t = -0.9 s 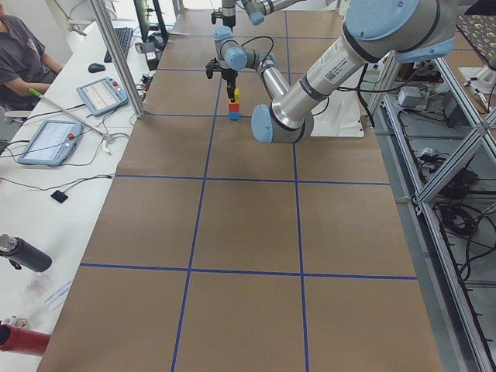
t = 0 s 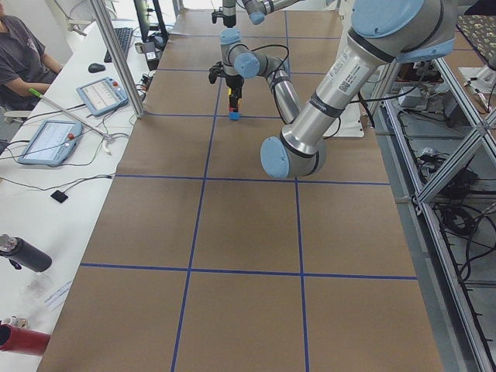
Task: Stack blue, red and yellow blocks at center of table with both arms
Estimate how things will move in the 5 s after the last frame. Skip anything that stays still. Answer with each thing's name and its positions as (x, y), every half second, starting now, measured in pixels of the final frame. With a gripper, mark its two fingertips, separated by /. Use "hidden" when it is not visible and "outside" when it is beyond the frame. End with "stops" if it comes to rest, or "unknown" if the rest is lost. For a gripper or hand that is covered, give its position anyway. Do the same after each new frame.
robot's left gripper: (236, 112)/(239, 99) (224, 155)/(234, 140) (204, 209)/(214, 189) (189, 243)/(200, 219) (190, 247)/(201, 223) (192, 245)/(200, 220) (202, 250)/(206, 224) (209, 254)/(213, 228) (206, 261)/(210, 235) (208, 264)/(212, 238) (210, 263)/(213, 237)
robot's right gripper: (232, 49)/(232, 42) (233, 43)/(233, 36) (234, 25)/(234, 19) (234, 17)/(235, 11) (234, 15)/(235, 10) (236, 16)/(237, 11) (237, 15)/(238, 9) stops

